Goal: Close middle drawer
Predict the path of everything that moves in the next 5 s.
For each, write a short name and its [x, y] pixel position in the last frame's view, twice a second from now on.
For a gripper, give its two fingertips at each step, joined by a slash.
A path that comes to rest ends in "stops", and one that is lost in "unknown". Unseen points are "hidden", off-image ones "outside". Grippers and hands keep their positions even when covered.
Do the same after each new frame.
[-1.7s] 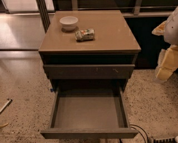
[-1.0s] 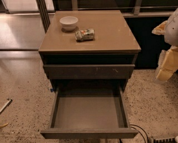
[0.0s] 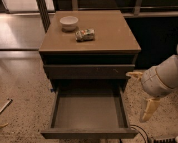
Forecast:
gray drawer: [89, 112] [89, 112] [89, 112] [89, 112] [89, 112] [89, 112] [89, 112] [89, 112] [89, 112] [89, 110] [89, 108]
robot gripper: [126, 74]/[142, 121] [118, 88]/[142, 130] [116, 92]/[142, 133] [113, 96]/[141, 136] [112, 108]/[135, 139] [110, 122]/[127, 141] [112, 132]/[121, 141] [115, 138]/[118, 141] [115, 139]/[117, 142] [114, 136]/[117, 140] [114, 133]/[118, 137]

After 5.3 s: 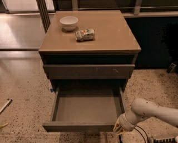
gray drawer: [89, 107] [89, 104] [89, 101] [89, 99] [89, 96] [89, 96] [89, 96] [89, 93] [89, 90] [89, 87] [89, 84]
robot gripper: [114, 130]/[117, 134] [114, 128]/[117, 132] [113, 124]/[116, 128] [111, 121]/[114, 123] [110, 117]/[113, 120] [111, 117]/[113, 120] [110, 115]/[112, 117] [110, 110]/[112, 112] [108, 105]/[109, 108] [106, 101]/[107, 103] [105, 96]/[106, 99]

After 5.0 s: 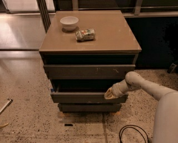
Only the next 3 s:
gray drawer: [89, 84] [89, 83] [89, 82] [89, 81] [89, 81] [89, 80] [89, 79]
robot gripper: [105, 96]/[106, 99] [107, 94]/[108, 96] [107, 93]/[108, 95] [106, 92]/[107, 94] [106, 91]/[107, 93] [105, 90]/[106, 93] [105, 90]/[106, 92]

